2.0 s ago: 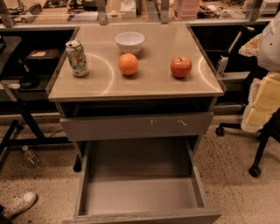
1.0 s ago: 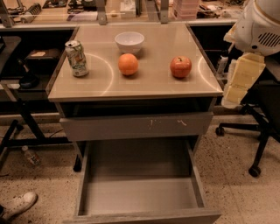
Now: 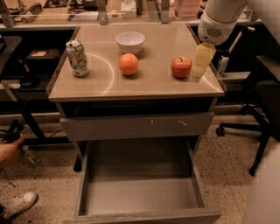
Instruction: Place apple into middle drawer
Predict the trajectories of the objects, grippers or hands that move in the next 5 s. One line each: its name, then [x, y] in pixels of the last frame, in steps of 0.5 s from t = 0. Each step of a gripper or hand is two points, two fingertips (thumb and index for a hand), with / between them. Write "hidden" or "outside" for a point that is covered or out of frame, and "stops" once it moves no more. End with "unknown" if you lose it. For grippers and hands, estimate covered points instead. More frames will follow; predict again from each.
robot gripper with yellow fingers: [194, 81]/[199, 37] [189, 80]/[194, 39] [182, 80]/[188, 41] [176, 80]/[182, 43] [169, 81]/[175, 45] [174, 82]/[180, 46] [177, 83]/[184, 47] [179, 83]/[185, 48] [180, 82]/[185, 51] [182, 79]/[184, 59] [182, 79]/[183, 60]
human hand: [22, 136]/[13, 138] outside outside outside [17, 142]/[7, 145] [16, 145]/[7, 147] [12, 149]/[3, 151] [6, 149]/[1, 153] outside outside outside

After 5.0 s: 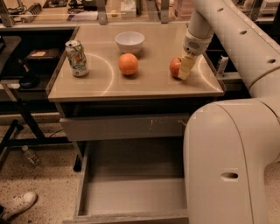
red apple: [180, 67] [180, 67] [183, 66] [189, 74] [195, 81] [201, 90] [207, 100] [199, 114] [191, 128] [179, 144] [173, 151]
robot gripper with yellow fingers: [182, 79]/[183, 60] [182, 79]/[184, 60] [185, 78]/[187, 58] [191, 86]/[193, 65] [197, 94]/[199, 73] [203, 104]/[205, 81] [210, 115]/[212, 90] [202, 130]/[204, 104] [193, 144]/[196, 118] [182, 160]/[184, 134] [175, 167]/[177, 141]

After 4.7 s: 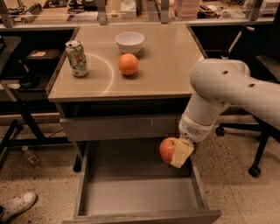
red apple: [172, 151] [173, 152] [169, 156] [162, 161] [156, 166] [153, 172] [150, 177] [148, 181] [148, 184] [149, 188] [150, 192]
robot gripper with yellow fingers: [175, 166]/[177, 140] [175, 168]/[178, 142] [171, 171]/[173, 146] [163, 175]/[166, 151] [156, 179]/[159, 157] [153, 184]/[156, 164] [149, 189]/[152, 170] [147, 192]/[150, 174] [147, 195]/[150, 176] [147, 199]/[151, 180] [148, 203]/[151, 185]

